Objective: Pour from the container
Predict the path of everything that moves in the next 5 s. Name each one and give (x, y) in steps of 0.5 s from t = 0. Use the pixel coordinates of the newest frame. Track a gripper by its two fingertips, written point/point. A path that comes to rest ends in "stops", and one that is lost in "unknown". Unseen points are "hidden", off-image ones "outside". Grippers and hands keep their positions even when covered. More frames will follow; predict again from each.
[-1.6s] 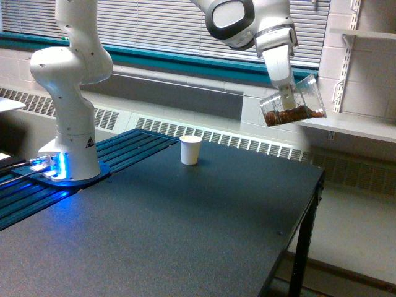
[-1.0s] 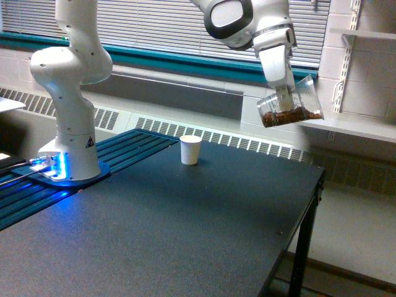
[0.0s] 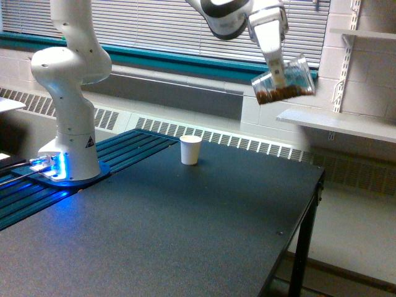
clear plastic cup: (284, 81) (270, 75) (256, 69) (250, 67) (245, 68) (237, 71) (234, 76) (229, 83) (227, 85) stops
pile of brown nuts: (281, 94) (267, 87) (253, 80) (247, 78) (242, 78) (234, 81) (231, 86) (226, 93) (224, 94) stops
single brown nut: (309, 93) (293, 86) (278, 79) (271, 77) (265, 79) (256, 82) (251, 86) (247, 94) (244, 95) (242, 94) (239, 93)
gripper: (279, 86)/(280, 86) (264, 76)/(265, 76) (250, 73)/(251, 74) (251, 70)/(251, 71) (243, 71)/(244, 73) (235, 74)/(235, 75) (232, 77)/(232, 79) (228, 86)/(229, 87) (225, 88)/(225, 88) stops

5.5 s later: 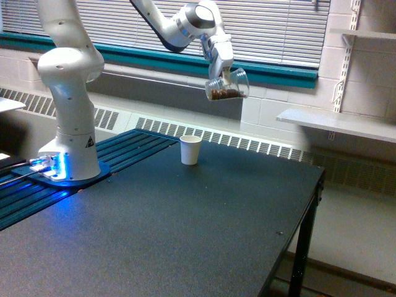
clear plastic cup: (227, 85) (223, 88) (209, 90) (192, 97) (181, 103) (173, 109) (170, 114) (168, 120) (170, 124) (175, 124) (177, 125)
pile of brown nuts: (226, 94) (222, 97) (207, 98) (189, 105) (178, 111) (172, 117) (169, 122) (167, 128) (169, 131) (173, 131) (175, 132)
single brown nut: (244, 96) (236, 99) (222, 100) (205, 107) (205, 127) (215, 154) (217, 159) stops
gripper: (227, 87)/(226, 88) (223, 91)/(222, 92) (210, 90)/(210, 91) (191, 99)/(191, 99) (182, 105)/(182, 106) (174, 110)/(174, 111) (170, 115)/(170, 116) (168, 122)/(168, 122) (170, 126)/(170, 126) (178, 125)/(178, 125) (177, 126)/(177, 126)

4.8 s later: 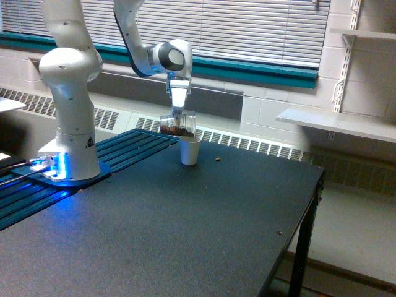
clear plastic cup: (178, 124) (176, 126) (175, 125) (175, 125) (178, 126) (181, 126) (183, 127) (185, 127) stops
pile of brown nuts: (176, 131) (174, 132) (174, 132) (174, 132) (178, 133) (182, 135) (188, 138) (193, 144) (196, 148) stops
gripper: (179, 125)/(178, 126) (176, 126)/(176, 127) (176, 125)/(175, 126) (175, 126)/(175, 126) (178, 126)/(178, 126) (180, 127)/(180, 128) (183, 128)/(182, 128) (185, 128)/(185, 128) stops

